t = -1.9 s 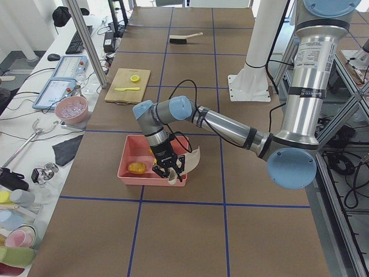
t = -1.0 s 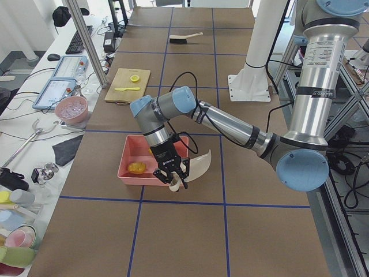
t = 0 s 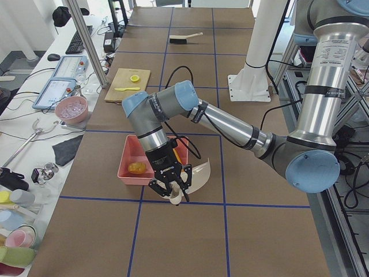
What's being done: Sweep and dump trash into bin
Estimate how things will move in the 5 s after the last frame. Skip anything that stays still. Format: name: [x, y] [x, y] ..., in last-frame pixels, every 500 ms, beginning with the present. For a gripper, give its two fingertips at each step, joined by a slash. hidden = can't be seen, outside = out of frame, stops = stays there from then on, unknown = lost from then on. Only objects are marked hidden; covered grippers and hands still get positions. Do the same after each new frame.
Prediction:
beige dustpan: [192, 180] [158, 187] [142, 175] [136, 151] [133, 130] [139, 122] [149, 114] [160, 105] [172, 97] [178, 101] [184, 104]
robot's left gripper: [179, 205]/[188, 201] [168, 203]/[178, 198] [162, 196]/[170, 190] [157, 166]/[163, 160] [171, 146]/[175, 140] [173, 139]/[177, 135] [171, 128]/[176, 125] [175, 118]/[181, 116] [185, 114]/[190, 112] [188, 114]/[194, 114] [186, 120]/[191, 121]

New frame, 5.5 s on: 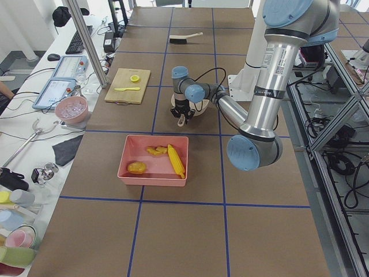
robot's left gripper: [181, 123]/[186, 123] [180, 124]/[185, 125] [178, 123]/[188, 125] [174, 122]/[189, 124] [165, 120]/[181, 120] [149, 121]/[167, 118] [135, 137]/[153, 128] [138, 174]/[149, 155] [145, 211]/[152, 189] [151, 214]/[154, 191] [150, 207]/[153, 184]

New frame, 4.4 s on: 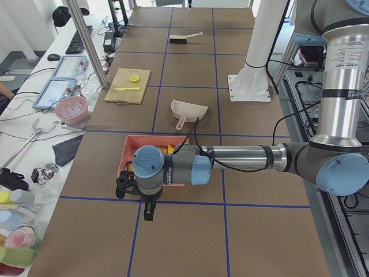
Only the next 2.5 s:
robot's left gripper: [150, 215]/[154, 192] [150, 209]/[153, 187] [150, 204]/[153, 182] stops

